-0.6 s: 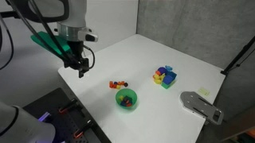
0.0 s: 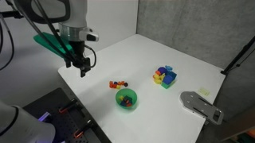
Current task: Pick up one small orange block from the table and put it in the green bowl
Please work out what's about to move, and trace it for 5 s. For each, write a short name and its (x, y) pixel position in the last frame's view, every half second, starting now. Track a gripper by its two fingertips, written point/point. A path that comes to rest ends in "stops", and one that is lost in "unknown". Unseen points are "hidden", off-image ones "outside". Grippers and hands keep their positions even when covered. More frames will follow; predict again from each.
gripper: (82, 77)/(69, 68) (93, 73)/(81, 67) (103, 68)/(91, 65) (108, 69)/(96, 68) (110, 75)/(99, 73) (111, 77)/(101, 76) (111, 81)/(100, 80) (112, 81)/(102, 80) stops

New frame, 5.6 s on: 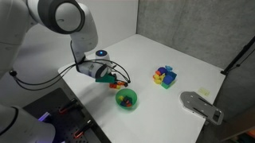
small orange block: (111, 83) (110, 83) (110, 83) (109, 83) (114, 79) (125, 81) (133, 89) (130, 97) (127, 100) stops
gripper: (113, 81)/(104, 81) (113, 82)/(103, 81) (112, 83)/(104, 82) (111, 82)/(108, 82) (115, 77)/(112, 77) (127, 80)/(124, 79) (138, 90)/(135, 88) (134, 96)/(129, 94) (135, 93)/(125, 87) (130, 84)/(120, 77) (122, 73)/(112, 65)

